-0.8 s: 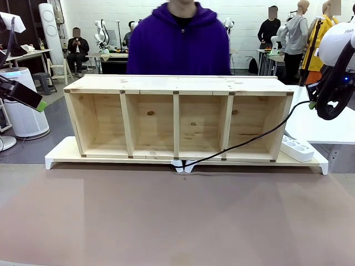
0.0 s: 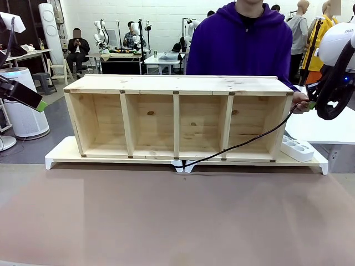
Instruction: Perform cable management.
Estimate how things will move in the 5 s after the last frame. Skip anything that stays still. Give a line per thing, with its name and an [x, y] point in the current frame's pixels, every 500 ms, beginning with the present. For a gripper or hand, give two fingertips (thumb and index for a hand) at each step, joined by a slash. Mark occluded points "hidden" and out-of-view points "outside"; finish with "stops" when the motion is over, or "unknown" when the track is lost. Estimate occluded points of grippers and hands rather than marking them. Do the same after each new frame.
black power cable with plug: [258, 137] [258, 137] [260, 138] [261, 141] [262, 146] [264, 149] [267, 152] [270, 167] [272, 170] [277, 203] [280, 235]
human hand: [308, 100]/[305, 105] [307, 101]/[303, 104] [311, 106]/[306, 111] [313, 117]/[309, 122] [311, 120]/[315, 126] [318, 121]/[324, 128] [329, 121]/[334, 130] [333, 130]/[340, 138] [346, 132]/[349, 143] [351, 122]/[349, 131] [349, 113]/[345, 119]
robot's right gripper: [316, 108]/[312, 108] [317, 108]/[310, 108] [326, 107]/[306, 106] [328, 106]/[304, 105] stops

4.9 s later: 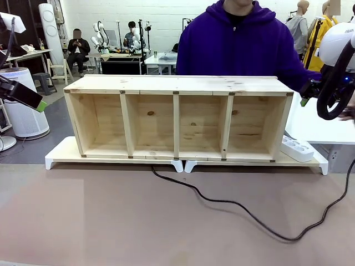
black power cable with plug: [281, 236] [279, 231] [277, 226] [275, 221] [274, 220] [273, 220] [273, 220] [272, 215] stops
human hand: [354, 111]/[348, 117] [332, 120]/[330, 126] [310, 129]/[312, 134] [287, 137]/[295, 143] [287, 138]/[295, 143] [287, 138]/[296, 144] [288, 137]/[296, 143] [291, 136]/[296, 142] [292, 135]/[294, 139] [290, 137]/[293, 142] [289, 139]/[294, 144]

